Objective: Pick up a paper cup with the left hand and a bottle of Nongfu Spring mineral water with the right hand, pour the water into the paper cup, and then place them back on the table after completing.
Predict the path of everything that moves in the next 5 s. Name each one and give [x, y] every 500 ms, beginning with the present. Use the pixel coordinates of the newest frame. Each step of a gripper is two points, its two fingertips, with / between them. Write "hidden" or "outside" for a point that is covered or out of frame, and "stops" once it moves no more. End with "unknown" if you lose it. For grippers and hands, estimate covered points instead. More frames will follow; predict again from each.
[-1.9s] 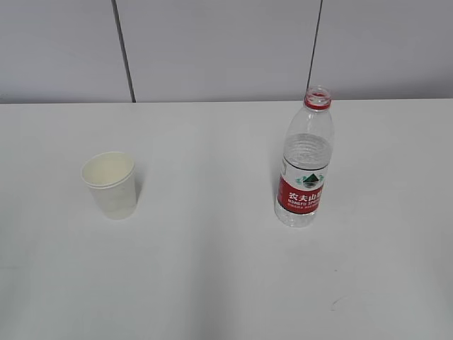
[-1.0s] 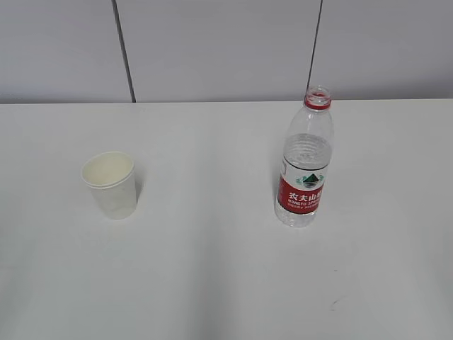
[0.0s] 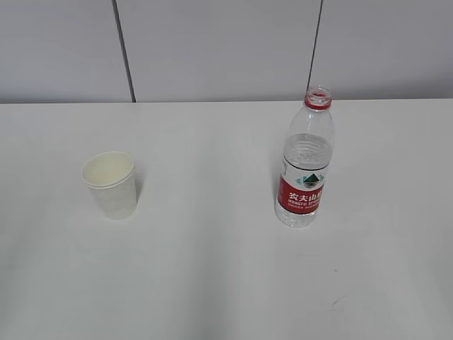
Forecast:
robot's left gripper: outside outside outside outside outside/[3, 141] [34, 169]/[64, 177] [65, 194]/[90, 205] [72, 217]/[109, 233] [96, 189]/[130, 205] [104, 184]/[134, 198] [112, 186]/[133, 197]
robot's right gripper: outside outside outside outside [421, 170]/outside [384, 185]/[419, 166] [367, 191]/[400, 174] [356, 192]/[388, 174] [356, 191]/[387, 173] [356, 184]/[387, 166] [347, 191]/[377, 172]

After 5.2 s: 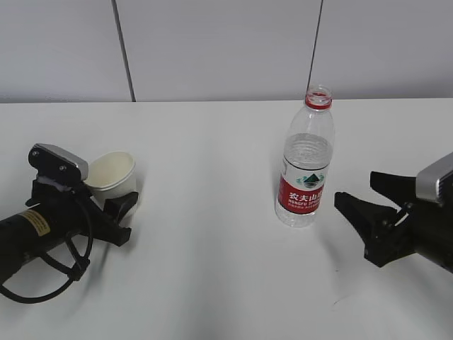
white paper cup: [113, 184] [117, 186] [122, 188] [127, 191] [127, 191] [129, 176] [134, 186] [142, 196] [142, 194] [144, 191] [147, 189]
clear water bottle with red label: [306, 161] [306, 161] [306, 161] [305, 161] [302, 163] [295, 160] [273, 149] [240, 138] [225, 126] [215, 115] [215, 110]
robot's left gripper: [113, 187]/[133, 197] [118, 188]/[138, 200] [123, 190]/[141, 202] [127, 192]/[145, 205] [127, 193]/[146, 205] [133, 176]/[151, 189] [139, 186]/[155, 200] [147, 196]/[161, 212] [147, 196]/[161, 211] [149, 193]/[163, 209] [154, 188]/[168, 204]
robot's right gripper: [339, 199]/[367, 181] [312, 218]/[342, 197] [292, 205]/[321, 185] [281, 196]/[307, 175] [279, 191]/[298, 174] [275, 188]/[290, 171] [259, 179]/[273, 159] [235, 163]/[246, 140] [230, 147]/[236, 121] [222, 131]/[223, 103] [224, 124]/[222, 96]

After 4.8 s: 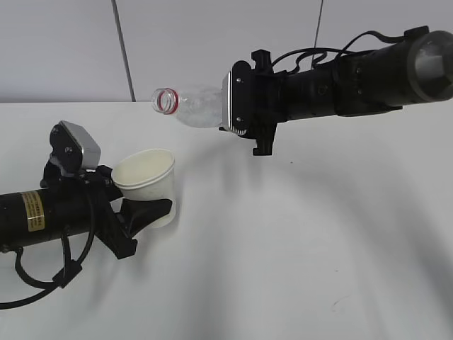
white paper cup: [147, 188] [147, 189] [149, 191] [155, 197] [154, 198] [153, 202] [153, 203] [153, 203] [153, 204] [153, 204] [153, 198]
clear water bottle with red label: [214, 108] [217, 111] [216, 106] [205, 113] [210, 113] [212, 111] [214, 112] [214, 112] [214, 112] [214, 112] [206, 104]
robot's left gripper: [153, 188]/[167, 204] [155, 189]/[168, 205] [156, 191]/[169, 208] [161, 195]/[173, 213] [161, 196]/[174, 214] [158, 202]/[170, 220] [158, 202]/[170, 220] [158, 202]/[170, 220] [157, 203]/[170, 221] [157, 203]/[170, 221] [158, 198]/[171, 216]
robot's right gripper: [223, 124]/[223, 96] [225, 125]/[221, 96] [224, 115]/[219, 86] [216, 117]/[206, 89] [221, 115]/[211, 88] [227, 108]/[216, 82] [228, 108]/[216, 82] [229, 108]/[217, 82] [229, 108]/[217, 82] [229, 108]/[217, 82] [220, 112]/[214, 84]

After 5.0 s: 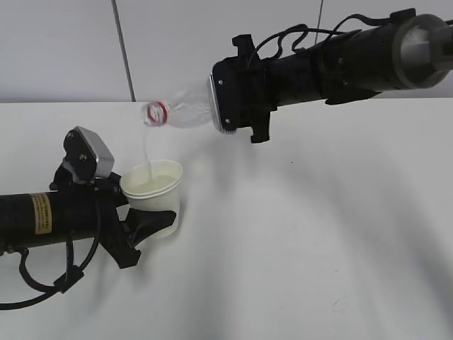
white paper cup: [153, 198] [139, 168] [134, 165] [131, 166] [132, 183] [133, 186] stops
clear water bottle with red label: [206, 104] [203, 98] [223, 109] [251, 116] [261, 123] [263, 134] [261, 138] [258, 140] [255, 143] stops
robot's left gripper: [158, 198]/[171, 216] [144, 168]/[160, 181] [139, 164]/[156, 175] [135, 164]/[153, 175] [135, 186]/[152, 197] [137, 186]/[154, 198] [137, 188]/[154, 199] [132, 196]/[156, 214] [97, 228]/[125, 244] [67, 218]/[100, 230] [46, 191]/[79, 199]
robot's right gripper: [220, 112]/[214, 84] [201, 128]/[213, 107] [207, 139]/[220, 124] [234, 143]/[250, 130] [245, 149]/[262, 135] [243, 159]/[260, 148] [243, 161]/[259, 150] [236, 170]/[259, 151] [259, 189]/[285, 170] [313, 176]/[345, 166] [346, 137]/[382, 135]

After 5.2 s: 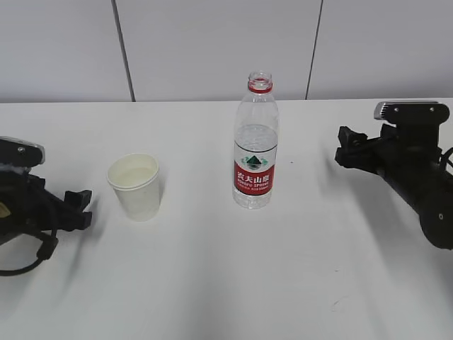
robot's left gripper: [53, 188]/[85, 196] [37, 165]/[70, 171] [15, 173]/[48, 179] outside/[22, 201] outside/[4, 185] outside outside outside outside outside outside
robot's right gripper: [340, 136]/[376, 134] [344, 126]/[380, 125] [357, 163]/[393, 157] [401, 174]/[440, 162] [410, 171]/[449, 159] [447, 144]/outside outside outside outside outside outside

